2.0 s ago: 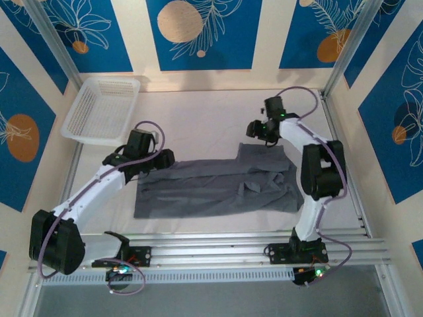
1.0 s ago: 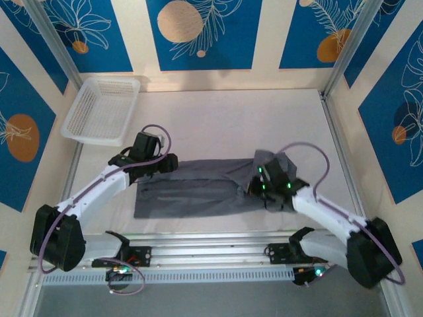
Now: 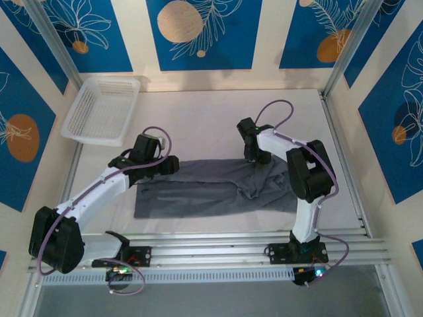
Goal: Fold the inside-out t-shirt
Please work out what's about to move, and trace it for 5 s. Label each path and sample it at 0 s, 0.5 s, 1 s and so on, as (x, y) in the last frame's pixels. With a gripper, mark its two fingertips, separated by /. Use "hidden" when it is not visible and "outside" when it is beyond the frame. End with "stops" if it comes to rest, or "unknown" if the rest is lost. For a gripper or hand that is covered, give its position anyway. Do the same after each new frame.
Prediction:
grey t-shirt: (221, 186) (221, 186) (221, 186) (221, 186) (219, 179) (210, 160) (200, 162) stops
robot's left gripper: (163, 166)/(176, 165) (163, 166)/(176, 165) (164, 167)/(177, 165) (178, 168)/(178, 168) (191, 152)/(191, 152) (217, 120)/(217, 120) (194, 109)/(206, 107) (166, 177)/(179, 175) (166, 194)/(180, 189) (182, 199)/(187, 197) (185, 198)/(194, 194)
robot's right gripper: (255, 159)/(263, 160) (261, 153)/(262, 153) (286, 185)/(293, 190) (268, 175)/(268, 175) (267, 177)/(267, 177) (215, 196)/(215, 196) (227, 169)/(232, 171) (227, 192)/(235, 194) (226, 197)/(226, 197) stops

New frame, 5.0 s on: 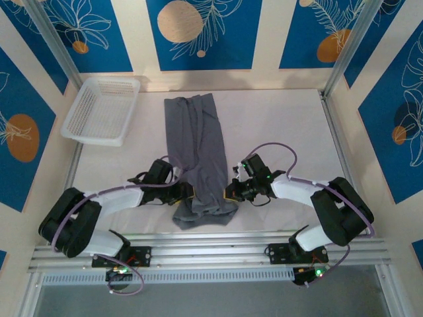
grey t-shirt: (200, 162) (205, 171) (204, 153) (203, 137) (203, 133) (203, 133) (203, 133) (211, 160) (213, 175) stops
robot's left gripper: (185, 198)/(194, 194) (191, 203)/(191, 203) (188, 176)/(188, 176) (182, 134)/(182, 134) (166, 122)/(174, 115) (179, 157)/(188, 154) (184, 162)/(187, 160) (183, 184)/(183, 184) (180, 190)/(190, 187) (194, 193)/(201, 191) (193, 182)/(193, 182)
robot's right gripper: (225, 196)/(225, 196) (230, 205)/(230, 205) (234, 170)/(234, 170) (226, 114)/(226, 114) (229, 90)/(238, 94) (232, 155)/(242, 159) (228, 150)/(230, 152) (241, 177)/(241, 177) (252, 167)/(261, 174) (246, 163)/(248, 164) (242, 161)/(242, 161)

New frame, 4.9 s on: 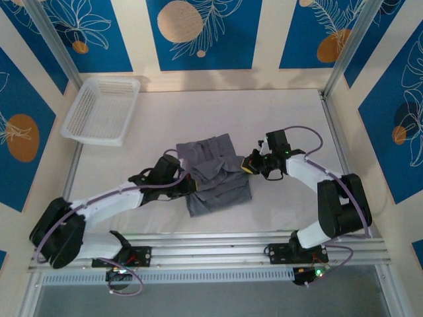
grey t-shirt: (213, 175) (213, 175) (213, 175) (210, 168) (208, 163) stops
robot's left gripper: (196, 188)/(196, 188) (180, 158)/(180, 158) (181, 161)/(181, 161) (171, 155)/(171, 155) (160, 140)/(169, 134) (183, 165)/(183, 165) (178, 139)/(178, 139) (159, 134)/(167, 130) (161, 159)/(172, 150) (173, 144)/(181, 137) (187, 139)/(188, 139)
robot's right gripper: (243, 166)/(243, 166) (243, 143)/(251, 150) (234, 163)/(238, 166) (226, 136)/(227, 136) (231, 119)/(237, 124) (228, 151)/(228, 151) (217, 127)/(217, 127) (212, 119)/(218, 121) (222, 123)/(232, 124) (215, 131)/(224, 132) (215, 136)/(224, 139)

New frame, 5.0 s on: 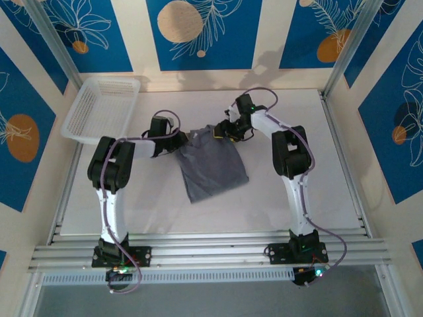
grey t-shirt: (210, 162) (216, 182) (217, 182) (217, 182) (217, 183) (204, 109) (207, 178) (206, 168) (204, 169) (204, 169) (238, 163)
robot's left gripper: (187, 139)/(188, 139) (191, 158)/(192, 158) (195, 155)/(196, 155) (196, 154)/(196, 153) (196, 153)/(197, 153) (181, 104)/(182, 104) (186, 181)/(187, 181) (184, 153)/(185, 153) (172, 156)/(181, 155) (181, 156)/(192, 155) (174, 172)/(185, 170)
robot's right gripper: (214, 136)/(223, 139) (234, 152)/(247, 157) (222, 139)/(233, 143) (222, 143)/(234, 145) (219, 146)/(219, 146) (228, 97)/(228, 97) (231, 174)/(231, 174) (227, 146)/(227, 147) (222, 148)/(228, 150) (210, 162)/(219, 161) (225, 154)/(235, 155)

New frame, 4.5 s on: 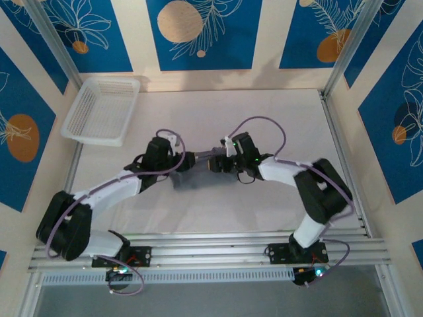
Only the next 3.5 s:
grey t-shirt: (204, 169) (239, 163) (274, 157) (289, 145) (293, 129) (296, 113) (297, 107) (297, 107)
robot's left gripper: (181, 156)/(192, 156) (174, 172)/(186, 170) (257, 155)/(267, 155) (225, 143)/(241, 144) (186, 164)/(203, 167) (165, 167)/(187, 170) (139, 156)/(165, 159) (119, 159)/(142, 159)
robot's right gripper: (210, 163)/(219, 162) (225, 154)/(236, 155) (274, 156)/(280, 166) (282, 163)/(285, 174) (286, 135)/(289, 141) (287, 106)/(293, 113) (282, 125)/(296, 132) (265, 155)/(285, 154)

